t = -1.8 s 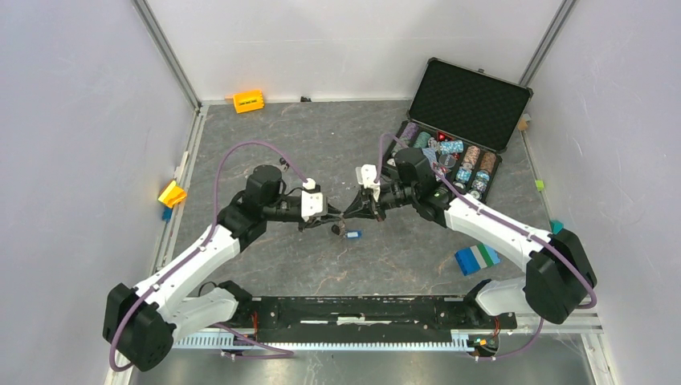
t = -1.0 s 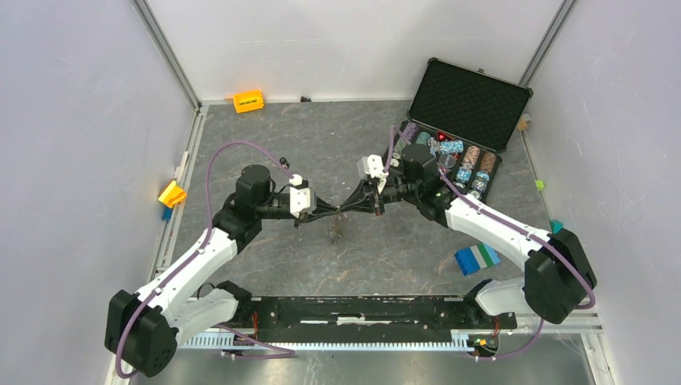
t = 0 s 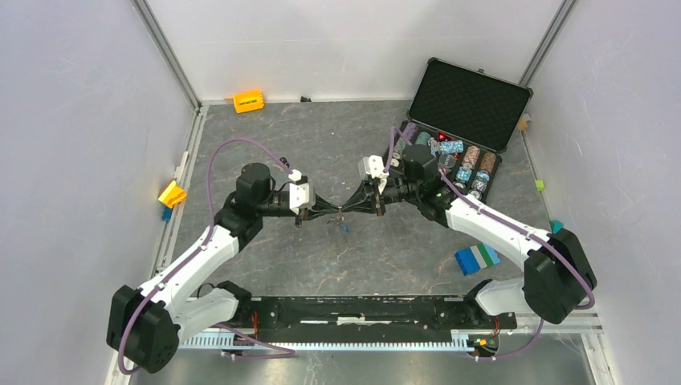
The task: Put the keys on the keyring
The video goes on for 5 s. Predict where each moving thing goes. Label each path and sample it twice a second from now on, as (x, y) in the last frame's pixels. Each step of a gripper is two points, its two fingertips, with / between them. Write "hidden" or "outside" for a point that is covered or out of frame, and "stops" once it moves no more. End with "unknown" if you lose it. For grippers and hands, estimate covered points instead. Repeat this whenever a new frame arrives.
metal keyring with blue-tagged key: (343, 221) (341, 225) (304, 224) (294, 226) (303, 228) stops
robot's left gripper: (339, 209)/(339, 209) (329, 207)/(329, 207) (303, 205)/(303, 205) (292, 212)/(292, 212) (294, 213)/(294, 213) stops
robot's right gripper: (341, 209)/(341, 209) (344, 212)/(343, 192) (327, 167)/(331, 150) (292, 161)/(295, 147) (286, 165)/(292, 155) (281, 156)/(287, 151) (280, 161)/(285, 157) (283, 165)/(286, 162) (289, 169)/(289, 168) stops

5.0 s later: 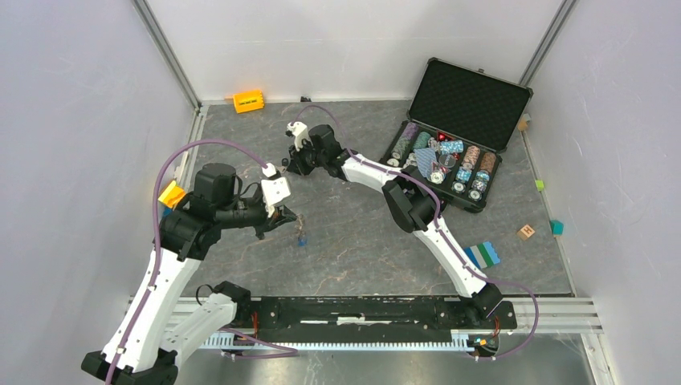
metal keyring with blue-tagged key: (300, 231) (300, 231) (305, 232) (305, 231) (304, 231) (304, 231) (304, 232) (304, 232) (301, 230) (303, 227) (316, 215)
small black-headed key: (284, 163) (284, 163) (284, 163) (285, 164) (285, 164) (284, 165) (284, 167) (285, 168) (288, 172) (309, 178) (346, 176)
robot's left gripper: (297, 217)/(297, 217) (297, 217)/(297, 217) (297, 217)/(297, 217) (297, 217)/(297, 217) (296, 217)/(296, 217) (296, 217)/(296, 217) (296, 217)/(296, 217) (296, 217)/(296, 217) (296, 217)/(296, 217) (298, 211)/(298, 211) (309, 195)/(309, 195)
robot's right gripper: (289, 169)/(290, 167) (287, 166)/(288, 165) (287, 166)/(288, 165) (288, 166)/(288, 166) (284, 170)/(290, 162) (279, 166)/(285, 159) (281, 169)/(285, 165) (284, 170)/(285, 169) (284, 172)/(284, 172) (304, 169)/(304, 169) (348, 174)/(348, 174)

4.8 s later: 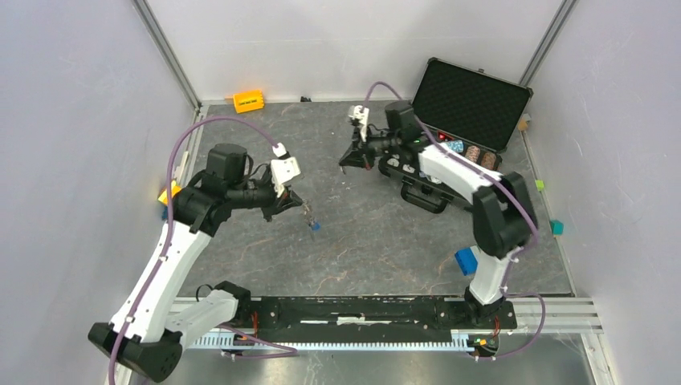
metal keyring with blue-tagged key: (310, 217) (327, 213) (343, 209) stops
small black-headed key: (344, 170) (351, 185) (356, 195) (357, 193) (355, 194) stops
robot's left gripper: (302, 201)/(302, 201) (326, 191)/(326, 191) (342, 190)/(342, 190) stops
robot's right gripper: (339, 164)/(339, 164) (351, 186)/(351, 186) (355, 186)/(355, 186) (356, 184)/(356, 184) (355, 185)/(355, 185) (350, 190)/(350, 190) stops

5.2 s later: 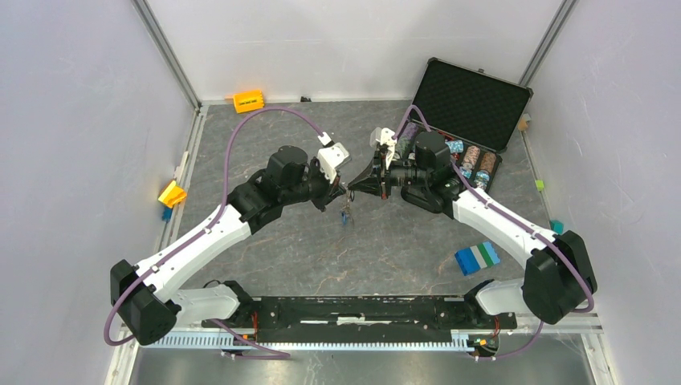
metal keyring with blue-tagged key: (347, 210) (347, 211) (347, 212) (346, 214) (346, 223) (349, 229) (355, 234) (356, 239) (357, 236) stops
small black-headed key: (351, 195) (351, 195) (351, 195) (349, 199) (350, 210) (352, 220) (358, 227) stops
robot's left gripper: (346, 190)/(346, 190) (345, 192)/(345, 192) (344, 192)/(344, 192) (345, 197)/(345, 197) (346, 206)/(346, 206) (345, 211)/(345, 211) (353, 218)/(353, 218) stops
robot's right gripper: (348, 186)/(348, 186) (349, 185)/(349, 185) (349, 185)/(349, 185) (350, 190)/(350, 190) (351, 198)/(351, 196) (359, 205)/(358, 194) (362, 213)/(360, 202) (362, 221)/(361, 212) (365, 224)/(363, 217) (359, 222)/(358, 216) (358, 219)/(358, 219)

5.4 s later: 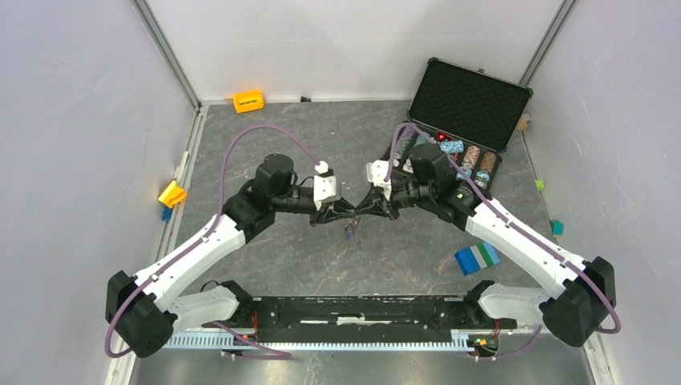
robot's left gripper: (354, 208)/(354, 215) (353, 205)/(353, 208) (353, 205)/(353, 208) (354, 209)/(354, 209) (353, 220)/(353, 220) (354, 223)/(354, 223) (354, 223)/(354, 223) (349, 205)/(348, 219) stops
robot's right gripper: (354, 211)/(354, 211) (357, 207)/(357, 207) (356, 206)/(356, 206) (355, 207)/(355, 207) (358, 222)/(357, 212) (356, 225)/(355, 219) (355, 222)/(355, 222) (359, 216)/(359, 216) stops

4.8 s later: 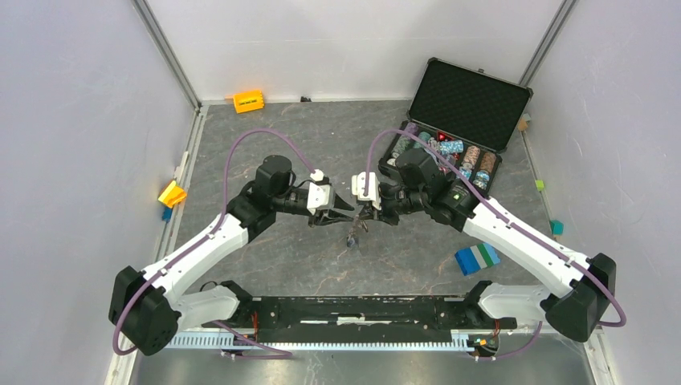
small black-headed key: (362, 225) (360, 225) (359, 224) (359, 224) (359, 224) (358, 227) (356, 229) (355, 229) (355, 237) stops
robot's left gripper: (354, 210)/(354, 219) (352, 209)/(352, 216) (355, 208)/(355, 215) (357, 209)/(356, 213) (357, 213)/(357, 213) (355, 218)/(355, 218) (355, 218)/(355, 218) (354, 221)/(354, 221) (352, 228)/(352, 228) stops
robot's right gripper: (359, 216)/(359, 216) (358, 215)/(358, 215) (357, 214)/(357, 214) (357, 214)/(357, 214) (357, 214)/(357, 214) (357, 220)/(357, 209) (360, 223)/(360, 211) (360, 224)/(360, 223) (357, 231)/(357, 231) (353, 235)/(352, 233) (363, 230)/(361, 219)

